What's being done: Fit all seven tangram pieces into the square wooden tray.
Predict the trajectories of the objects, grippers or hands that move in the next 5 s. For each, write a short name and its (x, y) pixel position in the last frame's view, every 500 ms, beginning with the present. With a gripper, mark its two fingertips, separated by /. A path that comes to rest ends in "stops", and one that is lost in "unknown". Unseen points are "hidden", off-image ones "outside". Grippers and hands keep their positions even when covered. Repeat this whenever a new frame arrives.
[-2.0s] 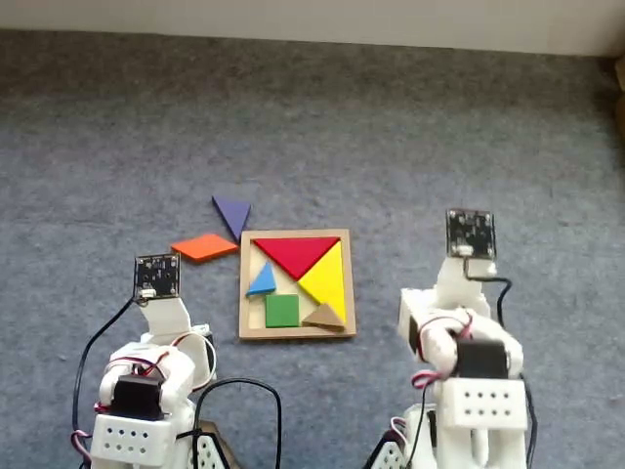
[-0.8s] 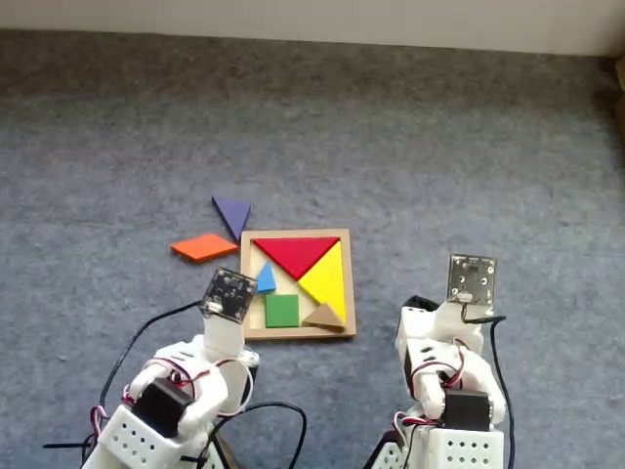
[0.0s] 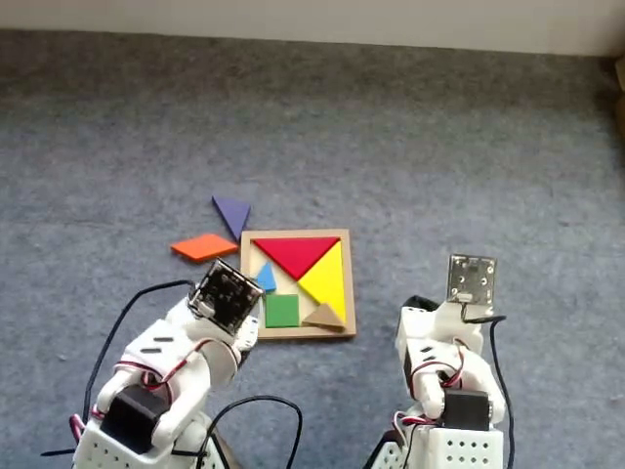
green square: (282, 311) (282, 311) (282, 311) (282, 311) (282, 311) (282, 311) hidden (274, 298) hidden hidden hidden
left gripper: (221, 330)/(230, 336) (234, 301)/(243, 307) (254, 285)/(262, 291) (243, 285)/(252, 291) (247, 291)/(256, 297) (264, 301)/(273, 307) (288, 309)/(296, 316) (280, 295)/(289, 300) (284, 296)/(292, 302) (294, 304)/(302, 311) (291, 305)/(299, 312)

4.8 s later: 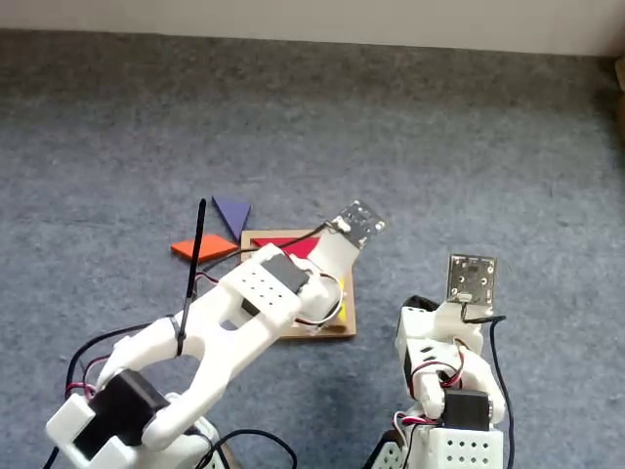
green square: hidden hidden (276, 296) (286, 300) (296, 304) stops
left gripper: (301, 310)/(309, 317) (272, 296)/(281, 301) (243, 282)/(253, 286) (257, 288)/(266, 293) (270, 294)/(279, 300) (241, 279)/(252, 286) (211, 264)/(224, 272) (197, 253)/(216, 267) (193, 245)/(222, 268) (197, 245)/(222, 268) (190, 231)/(211, 253)

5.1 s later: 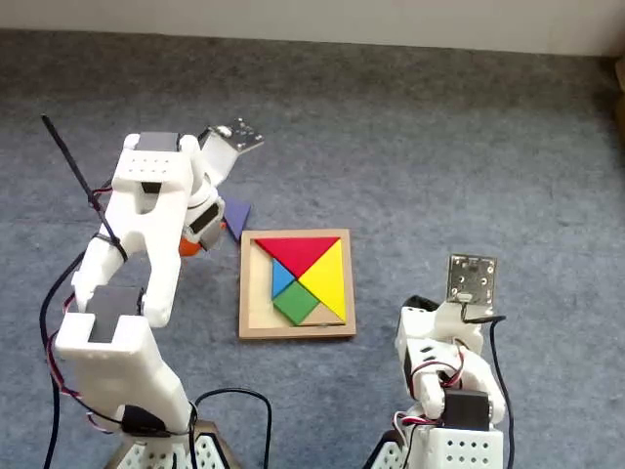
orange parallelogram: (194, 237) (196, 253) (198, 269) (198, 269) (195, 265) (191, 261) (226, 250) (261, 273) (261, 271) (251, 270) (240, 269)
left gripper: (187, 228)/(208, 249) (190, 242)/(214, 263) (192, 256)/(220, 278) (192, 256)/(220, 278) (189, 253)/(214, 270) (186, 248)/(206, 260) (222, 236)/(242, 248) (255, 261)/(276, 270) (254, 261)/(281, 270) (244, 256)/(277, 265) (218, 247)/(249, 254)

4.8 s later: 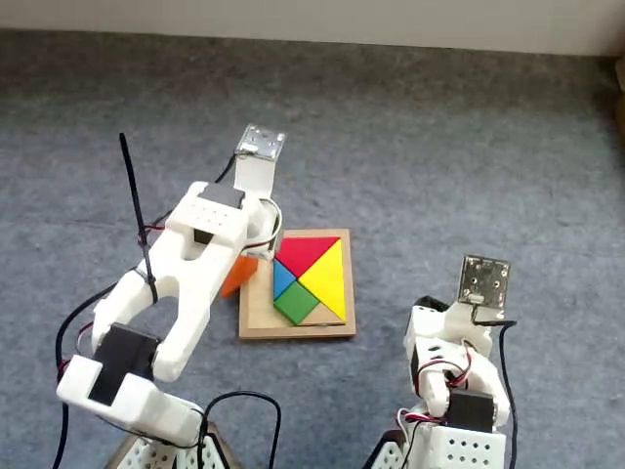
orange parallelogram: (240, 269) (240, 269) (240, 269) (263, 287) (266, 294) (265, 294) (265, 294) (262, 288) (261, 283) (260, 281) (255, 271)
left gripper: (232, 249)/(266, 257) (196, 244)/(224, 249) (207, 263)/(225, 268) (246, 279)/(259, 284) (248, 281)/(259, 286) (255, 293)/(266, 297) (267, 308)/(277, 313) (257, 299)/(268, 303) (249, 291)/(260, 295) (246, 286)/(257, 290) (238, 277)/(249, 281)

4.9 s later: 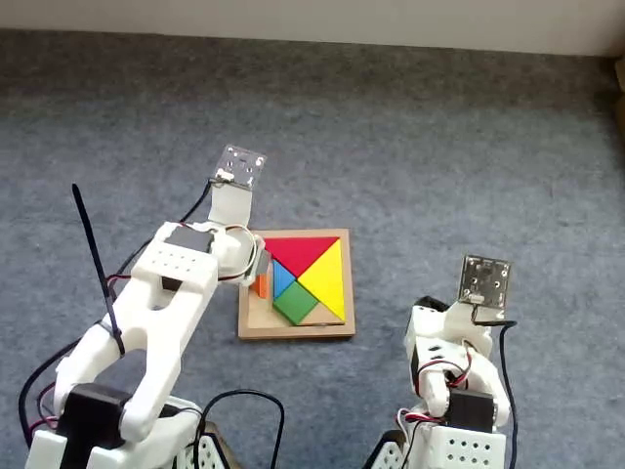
purple medium triangle: hidden hidden (233, 215) (233, 215) (233, 215) (233, 215) (233, 215) (233, 215) (233, 215) (220, 221) (179, 223)
left gripper: (240, 277)/(251, 280) (230, 278)/(241, 282) (224, 280)/(235, 284) (235, 294)/(245, 298) (244, 293)/(254, 297) (251, 283)/(261, 287) (242, 257)/(253, 260) (229, 228)/(241, 230) (233, 205)/(245, 207) (224, 212)/(235, 214) (182, 222)/(192, 224)

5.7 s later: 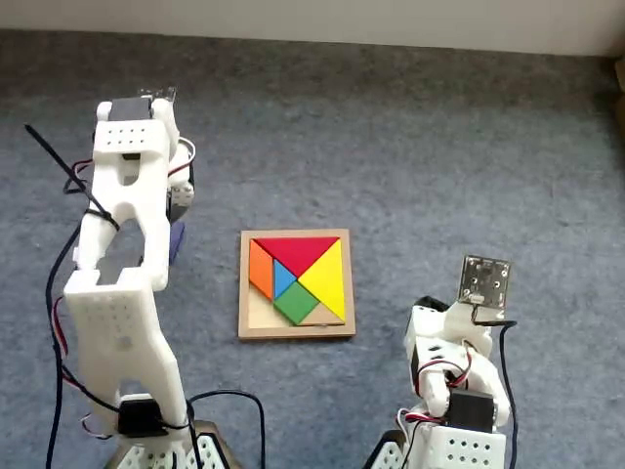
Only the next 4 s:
purple medium triangle: (168, 235) (168, 235) (168, 235) (169, 240) (164, 264) (162, 266) (162, 267) stops
left gripper: (160, 221)/(172, 222) (152, 235)/(182, 234) (150, 246)/(199, 240) (152, 235)/(193, 229) (157, 234)/(170, 234) (150, 247)/(170, 247) (149, 278)/(195, 279) (146, 280)/(194, 281) (146, 273)/(190, 274)

